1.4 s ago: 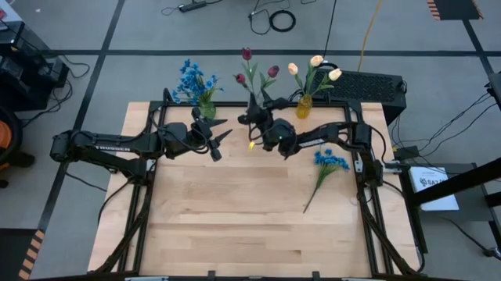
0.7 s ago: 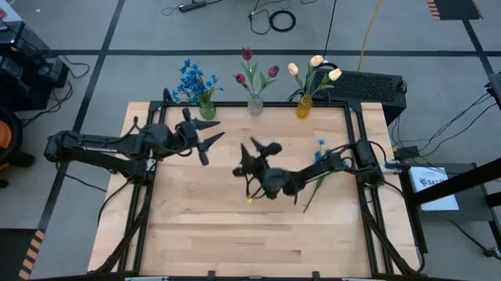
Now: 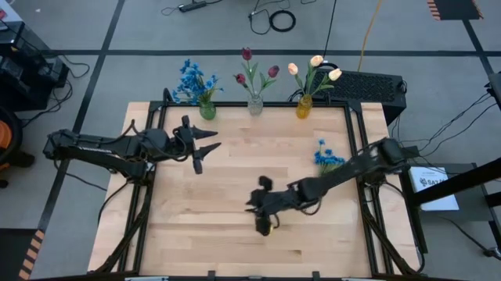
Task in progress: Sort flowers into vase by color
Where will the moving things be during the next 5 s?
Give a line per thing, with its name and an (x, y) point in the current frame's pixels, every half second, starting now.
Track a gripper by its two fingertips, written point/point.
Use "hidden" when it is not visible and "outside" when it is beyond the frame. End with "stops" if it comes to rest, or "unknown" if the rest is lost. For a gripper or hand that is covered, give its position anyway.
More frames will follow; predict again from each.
blue flower bunch: (326, 168) (326, 168) (326, 168) (326, 168) (318, 167) (300, 164) (282, 160) (269, 138) (266, 110) (262, 96) (240, 110)
robot's left gripper: (218, 133)/(221, 143) (222, 147)/(224, 157) (227, 157)/(229, 166) (227, 170)/(228, 180) (225, 173)/(226, 183) (225, 168)/(227, 179) (223, 156)/(226, 166) (220, 152)/(223, 162) (237, 149)/(239, 160) (249, 137)/(250, 147) (255, 136)/(258, 153)
robot's right gripper: (244, 210)/(244, 204) (307, 188)/(312, 185) (309, 199)/(319, 196) (310, 190)/(322, 190) (310, 190)/(319, 190) (314, 190)/(314, 190) (299, 188)/(300, 188) (294, 165)/(294, 165) (299, 135)/(299, 135) (286, 132)/(286, 132) (268, 140)/(269, 140)

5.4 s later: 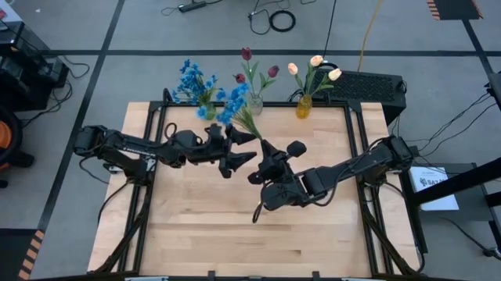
blue flower bunch: (235, 111) (228, 121) (228, 121) (219, 117) (208, 113) (196, 108) (176, 108) (156, 108) (146, 101) (139, 95) (138, 92)
robot's left gripper: (257, 137)/(257, 154) (257, 141)/(257, 155) (256, 140)/(255, 156) (256, 142)/(256, 150) (255, 144)/(255, 145) (229, 124)/(229, 125) (189, 112)/(189, 113) (180, 113)/(181, 113) (170, 107)/(171, 107) (163, 94)/(163, 94) (158, 89)/(159, 89)
robot's right gripper: (263, 142)/(264, 142) (265, 146)/(265, 146) (261, 148)/(261, 147) (261, 148)/(261, 148) (260, 149)/(263, 146) (260, 155)/(268, 147) (263, 157)/(271, 147) stops

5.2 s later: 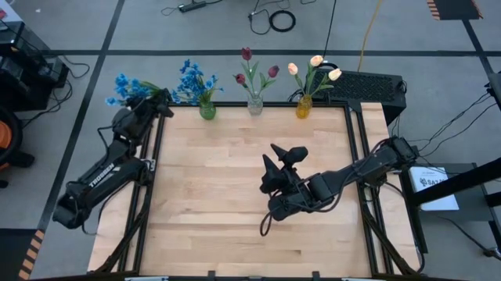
blue flower bunch: (137, 91) (143, 89) (155, 88) (159, 82) (157, 84) (163, 100) (157, 110) (161, 106) (164, 102) (169, 102) (174, 101)
robot's left gripper: (162, 90)/(163, 90) (174, 92)/(174, 92) (181, 89)/(182, 90) (191, 86)/(191, 86) (193, 89)/(194, 90) (191, 108)/(191, 108) (183, 108)/(183, 108) (183, 101)/(183, 102) (187, 99)/(188, 99) (191, 99)/(191, 99) (195, 102)/(195, 102)

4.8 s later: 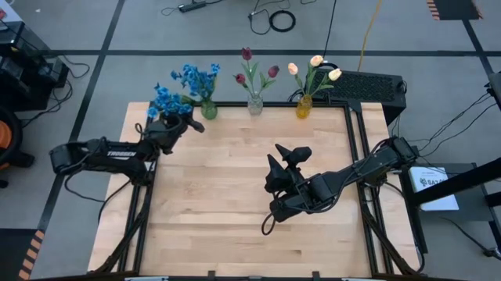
blue flower bunch: (172, 102) (177, 99) (182, 95) (186, 90) (186, 89) (186, 89) (186, 88) (186, 88) (190, 89) stops
robot's left gripper: (194, 101)/(194, 101) (195, 101)/(196, 102) (201, 98)/(203, 99) (202, 98)/(203, 98) (202, 98)/(203, 98) (200, 96)/(203, 98) (200, 95)/(204, 97) (201, 96)/(203, 97) (198, 94)/(205, 98) (196, 98)/(208, 105) (191, 100)/(206, 109)

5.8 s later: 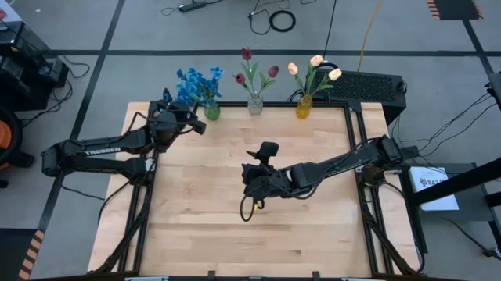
robot's left gripper: (191, 99)/(199, 104) (193, 97)/(197, 99) (197, 98)/(201, 100) (200, 102)/(204, 104) (200, 106)/(206, 110) (197, 123)/(206, 132) (193, 129)/(198, 138) (181, 111)/(189, 121) (180, 101)/(191, 109) (182, 90)/(193, 97) (189, 93)/(196, 97)

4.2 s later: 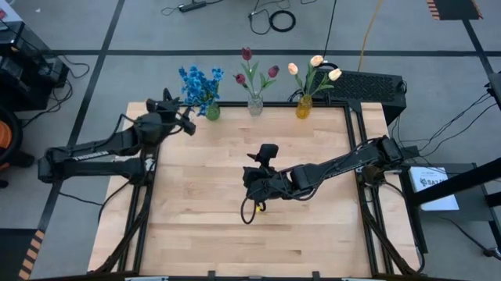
robot's left gripper: (180, 98)/(191, 105) (186, 90)/(196, 96) (185, 92)/(193, 97) (180, 99)/(188, 106) (189, 130)/(189, 130) (193, 146)/(193, 147) (195, 154)/(195, 154) (193, 153)/(193, 153) (194, 156)/(194, 156) (195, 163)/(195, 163) (195, 166)/(195, 166)
robot's right gripper: (245, 166)/(248, 154) (245, 166)/(248, 154) (245, 166)/(248, 154) (245, 166)/(249, 154) (278, 159)/(279, 155) (296, 172)/(296, 172) (299, 175)/(299, 175) (300, 176)/(300, 176) (305, 173)/(305, 173) (308, 175)/(308, 175) (310, 173)/(310, 173)

